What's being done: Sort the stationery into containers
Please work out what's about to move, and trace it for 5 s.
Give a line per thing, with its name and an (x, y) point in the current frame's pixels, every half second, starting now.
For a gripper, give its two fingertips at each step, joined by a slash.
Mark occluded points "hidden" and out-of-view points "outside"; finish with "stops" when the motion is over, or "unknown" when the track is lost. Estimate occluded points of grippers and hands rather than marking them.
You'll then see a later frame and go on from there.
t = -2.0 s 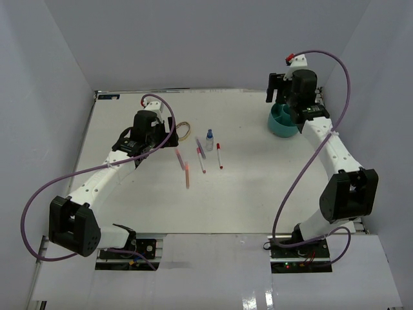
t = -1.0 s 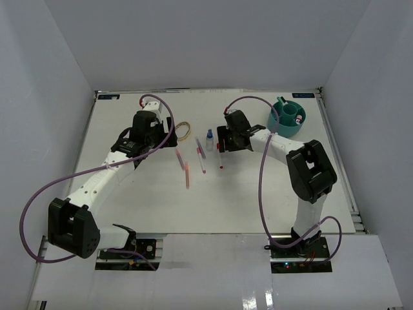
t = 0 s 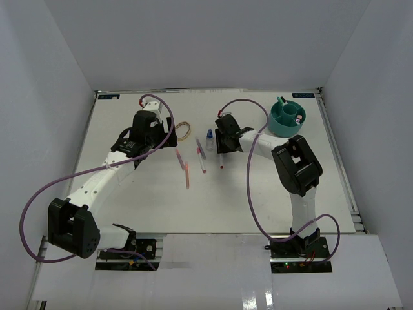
white marker with red cap: (220, 156) (232, 161) (245, 176) (247, 177) (249, 174) (256, 159) hidden hidden hidden hidden hidden
robot's right gripper: (219, 150)/(226, 149) (230, 155)/(232, 154) (241, 169)/(244, 169) (242, 170)/(246, 169) (244, 169)/(245, 168) (254, 147)/(256, 146) (285, 85)/(287, 84) (290, 77)/(291, 77) (291, 81)/(292, 80) (289, 93)/(290, 93) (286, 95)/(291, 94)

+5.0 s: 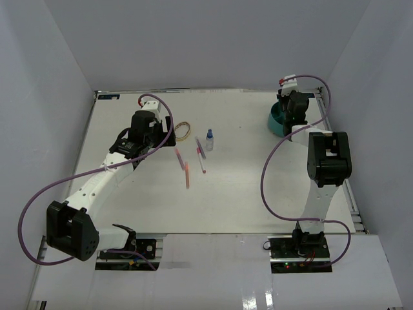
white marker with pink cap: (201, 160) (201, 160) (201, 160) (201, 160) (201, 160) (201, 160) (200, 160) (198, 160) (196, 160) (196, 153) (202, 131)
robot's left gripper: (154, 136)/(174, 136) (154, 136)/(174, 136) (158, 141)/(178, 139) (189, 164)/(208, 163) (193, 165)/(207, 164) (193, 165)/(203, 164) (193, 163)/(201, 162) (192, 163)/(199, 162) (193, 161)/(196, 161) (193, 156)/(196, 156) (202, 135)/(204, 136)
robot's right gripper: (286, 95)/(291, 94) (283, 94)/(296, 91) (290, 89)/(310, 89) (271, 145)/(287, 147) (269, 146)/(285, 147) (270, 146)/(286, 147) (270, 146)/(286, 147) (270, 146)/(287, 147) (270, 146)/(287, 147) (265, 149)/(281, 148) (246, 136)/(258, 130)

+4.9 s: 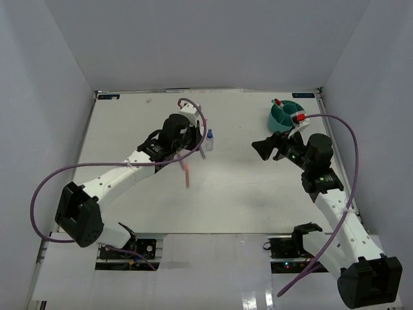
white marker with pink cap: (201, 130) (206, 135) (205, 134) (210, 130) (235, 113) (257, 98) hidden hidden hidden (284, 104) (284, 104)
robot's left gripper: (200, 137)/(202, 138) (203, 141)/(205, 143) (202, 140)/(204, 141) (202, 139)/(204, 141) (193, 132)/(207, 143) (159, 127)/(179, 127) (147, 128)/(167, 125) stops
robot's right gripper: (252, 143)/(266, 138) (221, 128)/(231, 120) (204, 129)/(212, 122) (201, 130)/(205, 127) (205, 125)/(207, 124) (266, 87)/(269, 87) (292, 86)/(295, 86) (286, 92)/(289, 92) (285, 96)/(288, 96) (281, 98)/(289, 97) (280, 81)/(296, 80)

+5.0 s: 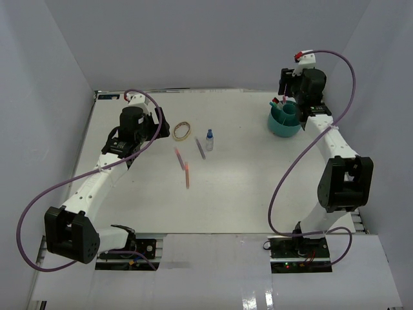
mauve highlighter with salmon tip: (180, 159) (180, 159) (180, 159) (180, 159) (177, 159) (176, 156) (184, 152) (192, 154) (190, 154) (190, 152) (239, 118)
robot's left gripper: (148, 128)/(168, 125) (153, 141)/(172, 138) (166, 160)/(184, 156) (171, 161)/(183, 158) (173, 161)/(179, 160) (172, 165)/(173, 165) (190, 145)/(191, 145) (191, 157)/(193, 159) (191, 156)/(192, 157) (187, 152)/(193, 157) (169, 148)/(187, 155)
robot's right gripper: (281, 81)/(296, 79) (278, 111)/(300, 112) (271, 144)/(291, 145) (268, 147)/(288, 146) (268, 147)/(288, 146) (262, 149)/(281, 146) (228, 154)/(240, 143) (199, 142)/(209, 134) (188, 146)/(194, 141) (189, 145)/(190, 144) (236, 111)/(238, 111)

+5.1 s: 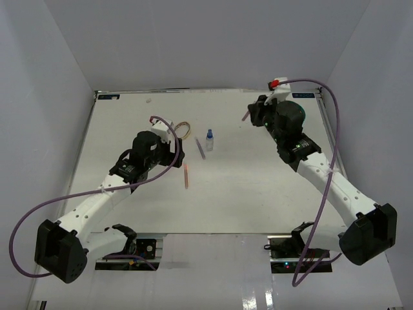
mauve highlighter with salmon tip: (249, 112) hidden hidden hidden hidden hidden hidden (283, 123) stops
robot's left gripper: (164, 148)/(184, 154) (153, 152)/(173, 152) (153, 152)/(172, 152) (152, 152)/(172, 152) (152, 152)/(172, 152) (152, 152)/(172, 152) (152, 152)/(172, 152) (157, 160)/(176, 159) (173, 174)/(193, 172) (173, 181)/(191, 179) (181, 178)/(185, 177)
robot's right gripper: (249, 106)/(251, 105) (279, 106)/(282, 106) (281, 102)/(283, 101) (279, 106)/(282, 106) (280, 112)/(282, 112) (280, 111)/(282, 111) (278, 113)/(287, 115) (284, 110)/(304, 114) (275, 138)/(296, 141) (273, 142)/(292, 144) (272, 142)/(292, 145)

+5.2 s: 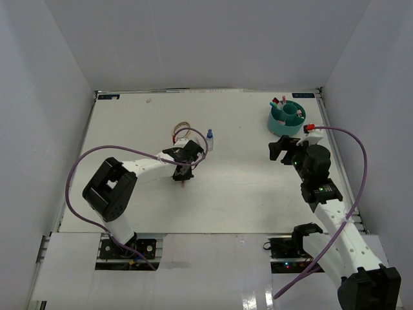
orange highlighter: (183, 174) (191, 165) (198, 158) (200, 159) (204, 155) (233, 133) (280, 114) (283, 114) (282, 120) stops
robot's left gripper: (182, 177)/(183, 177) (189, 166)/(190, 167) (199, 161)/(200, 162) (201, 159)/(202, 160) (200, 157)/(203, 160) (176, 145)/(196, 152) (148, 149)/(168, 146) (148, 150)/(168, 147) (149, 151)/(169, 148) (152, 155)/(171, 151) (175, 159)/(194, 153)
robot's right gripper: (270, 143)/(289, 145) (237, 160)/(251, 153) (211, 151)/(220, 143) (202, 147)/(207, 142) (203, 147)/(203, 146) (237, 123)/(239, 123) (283, 109)/(286, 110) (289, 102)/(291, 102) (278, 102)/(290, 106) (284, 94)/(306, 100) (277, 139)/(298, 142)

